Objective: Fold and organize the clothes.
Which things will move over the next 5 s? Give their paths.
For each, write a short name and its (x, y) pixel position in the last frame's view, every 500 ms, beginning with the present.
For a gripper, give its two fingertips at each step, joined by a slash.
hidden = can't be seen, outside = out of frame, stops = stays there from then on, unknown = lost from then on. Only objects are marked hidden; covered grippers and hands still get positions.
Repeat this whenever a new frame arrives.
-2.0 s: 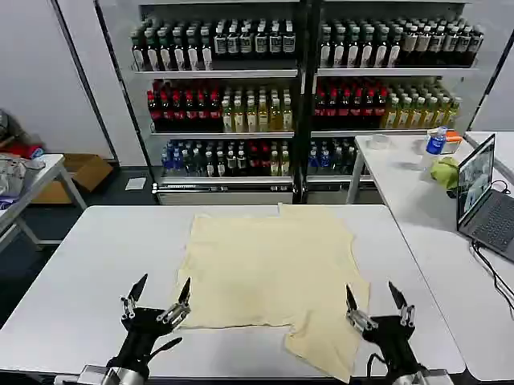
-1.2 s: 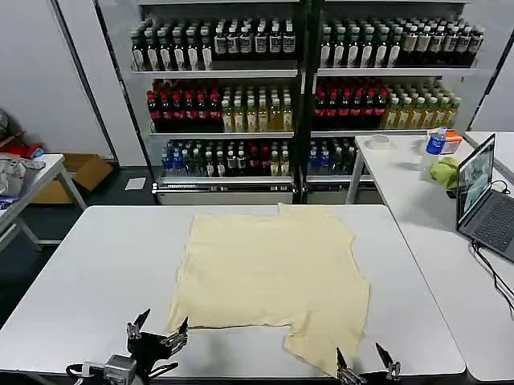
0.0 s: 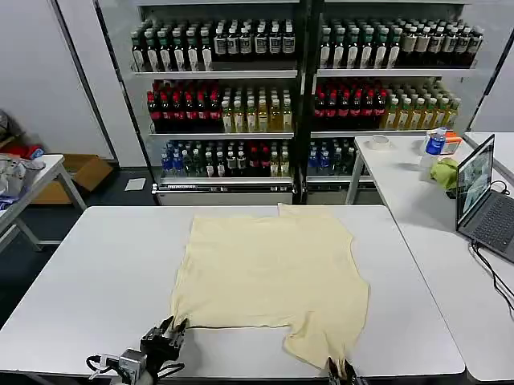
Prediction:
pale yellow T-shirt: (275, 278) (273, 278) (272, 276) (270, 272) (268, 269) (268, 268) (266, 260) stops
robot's left gripper: (179, 325)/(179, 325) (182, 325)/(182, 325) (179, 320)/(179, 320) (169, 310)/(170, 310) (170, 301)/(171, 301) (175, 291)/(175, 291) (178, 278)/(179, 278) (186, 272)/(190, 272) (174, 271)/(200, 276) (170, 284)/(197, 287) (180, 290)/(180, 290)
robot's right gripper: (332, 365)/(332, 365) (334, 362)/(334, 362) (345, 346)/(345, 346) (361, 321)/(361, 321) (361, 298)/(361, 298) (351, 275)/(351, 275) (338, 253)/(338, 253) (327, 249)/(327, 249) (312, 256)/(339, 251) (330, 263)/(357, 260) (343, 284)/(371, 283)

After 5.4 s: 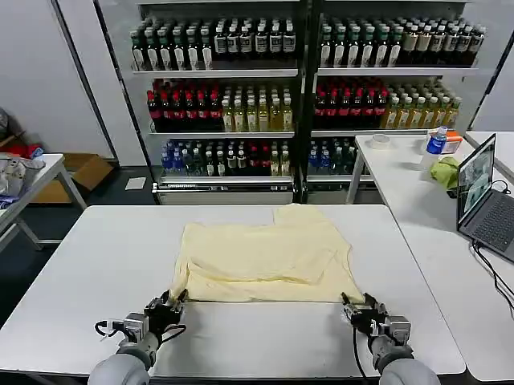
pale yellow T-shirt: (266, 258) (267, 262) (269, 272) (270, 286) (271, 302) stops
robot's left gripper: (180, 293)/(181, 293) (180, 298)/(180, 298) (176, 303)/(177, 303) (167, 318)/(168, 318) (141, 328)/(173, 334) (125, 305)/(156, 309) (140, 271)/(168, 272) (160, 252)/(185, 255) (173, 254)/(197, 258) (189, 263)/(189, 263) (191, 265)/(192, 265)
robot's right gripper: (350, 295)/(350, 295) (350, 301)/(350, 301) (357, 308)/(357, 308) (367, 327)/(367, 327) (358, 329)/(392, 321) (357, 288)/(389, 281) (331, 246)/(358, 242) (315, 228)/(339, 225) (304, 224)/(327, 222) (310, 229)/(310, 229) (308, 234)/(308, 234)

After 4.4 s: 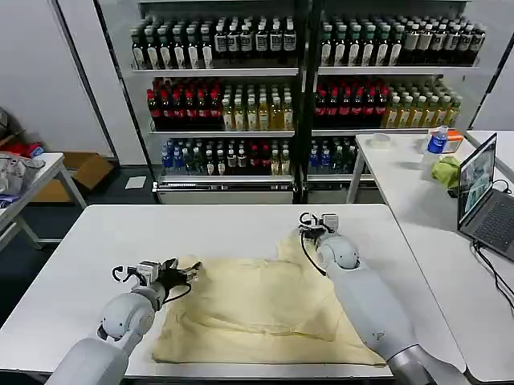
pale yellow T-shirt: (271, 305) (271, 305) (271, 304) (271, 303) (271, 303) (270, 308) (270, 315) (270, 322) stops
robot's left gripper: (188, 261)/(190, 262) (190, 264)/(191, 264) (194, 263)/(195, 263) (188, 254)/(189, 254) (182, 257)/(183, 257) (182, 270)/(183, 270) (184, 289)/(185, 289) (172, 299)/(198, 305) (166, 299)/(193, 304) (160, 309)/(189, 309) (181, 319)/(182, 319)
robot's right gripper: (307, 227)/(313, 227) (308, 233)/(308, 233) (309, 230)/(309, 230) (318, 207)/(318, 207) (334, 209)/(334, 209) (353, 231)/(353, 231) (359, 261)/(359, 261) (341, 283)/(370, 283) (343, 289)/(373, 287) (346, 296)/(378, 295) (348, 296)/(380, 295)

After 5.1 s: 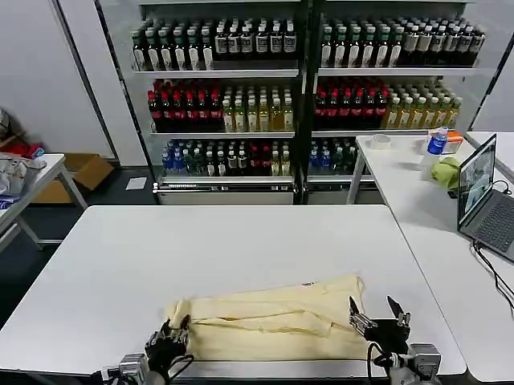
pale yellow T-shirt: (270, 323) (258, 321) (221, 315) (184, 310) (200, 310) (212, 311) (214, 311) stops
robot's left gripper: (182, 321)/(182, 321) (182, 320)/(182, 320) (143, 301)/(143, 301) (86, 278)/(86, 278) (138, 270)/(138, 270) (190, 272)/(190, 272) (219, 289)/(233, 280) (230, 284)/(250, 274) (205, 289)/(224, 278) (173, 299)/(194, 288) (178, 301)/(197, 290)
robot's right gripper: (350, 296)/(382, 295) (355, 291)/(388, 291) (359, 288)/(392, 288) (358, 288)/(391, 288) (355, 293)/(387, 292) (352, 295)/(383, 294) (352, 296)/(382, 294) (353, 292)/(383, 290) (347, 290)/(378, 289) (350, 289)/(380, 288) (354, 289)/(385, 288)

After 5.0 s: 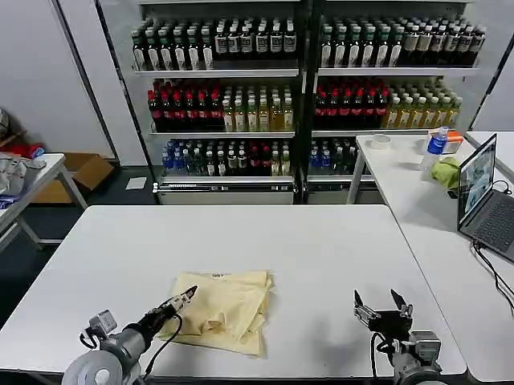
pale yellow T-shirt: (217, 310) (217, 310) (222, 310) (227, 310) (227, 309) (178, 296) (112, 281) (94, 279) (132, 285) (168, 283) (203, 281)
robot's left gripper: (178, 301)/(197, 290) (171, 294)/(190, 284) (183, 297)/(201, 288) (197, 287)/(197, 287) (200, 285)/(200, 285) (172, 273)/(172, 272) (59, 229)/(60, 229) (107, 262)/(107, 262) (177, 277)/(177, 277) (230, 275)/(230, 275) (255, 265)/(278, 262)
robot's right gripper: (354, 289)/(385, 288) (358, 289)/(390, 288) (360, 290)/(392, 289) (365, 291)/(397, 290) (369, 291)/(402, 290) (365, 287)/(399, 286) (357, 280)/(389, 280) (358, 282)/(391, 282) (368, 285)/(403, 286) (373, 283)/(410, 283) (375, 279)/(411, 279)

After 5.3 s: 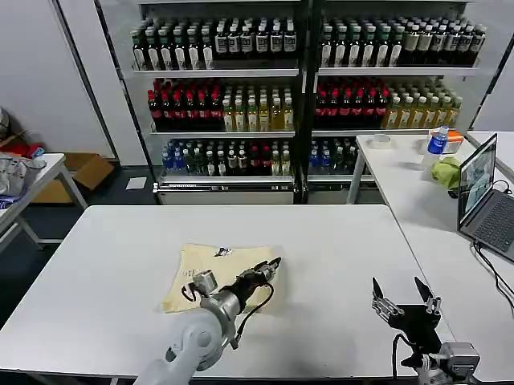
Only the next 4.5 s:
pale yellow T-shirt: (224, 279) (224, 279) (224, 279) (224, 279) (224, 279) (233, 277) (246, 274) (252, 270) stops
robot's left gripper: (264, 265)/(285, 260) (210, 259)/(233, 254) (152, 264)/(179, 259) (136, 266)/(165, 261) (131, 264)/(159, 259) (136, 265)/(164, 260) (142, 267)/(170, 262) (145, 268)/(172, 264) (146, 269)/(174, 265) (151, 269)/(179, 267)
robot's right gripper: (372, 276)/(408, 275) (350, 275)/(383, 274) (295, 265)/(319, 270) (262, 255)/(281, 265) (255, 263)/(255, 263) (261, 264)/(261, 264) (280, 263)/(280, 263) (274, 249)/(293, 257) (292, 247)/(315, 248) (318, 255)/(346, 252)

